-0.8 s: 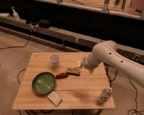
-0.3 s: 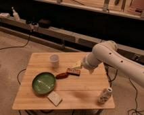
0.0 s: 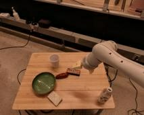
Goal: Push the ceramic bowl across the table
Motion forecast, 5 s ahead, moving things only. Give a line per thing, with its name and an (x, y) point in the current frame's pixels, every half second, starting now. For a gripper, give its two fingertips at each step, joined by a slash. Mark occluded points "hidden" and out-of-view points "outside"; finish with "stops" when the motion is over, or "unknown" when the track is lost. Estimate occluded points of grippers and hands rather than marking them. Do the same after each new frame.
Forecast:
robot's right gripper: (89, 73)/(74, 70) (89, 73)/(74, 70) (89, 73)/(74, 70) (87, 72)/(72, 69) (75, 68)/(61, 69) (57, 70)/(51, 71) (53, 74)/(52, 74) (53, 76)/(52, 76) (53, 76)/(52, 76) (49, 79)/(48, 80) (48, 82)/(47, 83)

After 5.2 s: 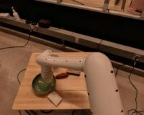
green ceramic bowl: (44, 83) (46, 84) (53, 83) (61, 84) (66, 84) (72, 85) (75, 85) (77, 84) (83, 84) (89, 83) (92, 83)
dark red oval object: (62, 76) (62, 76) (63, 75) (64, 73) stops
white rectangular packet: (55, 98) (55, 99) (58, 101) (60, 102) stops
robot's right gripper: (50, 83)/(49, 84) (55, 85)/(54, 85) (63, 83)/(62, 83) (70, 87)/(69, 87) (75, 87)/(74, 87) (81, 89)/(80, 89) (80, 88)/(79, 88) (83, 87)/(82, 87) (90, 85)/(90, 85) (96, 84)/(95, 84) (101, 84)/(99, 83)

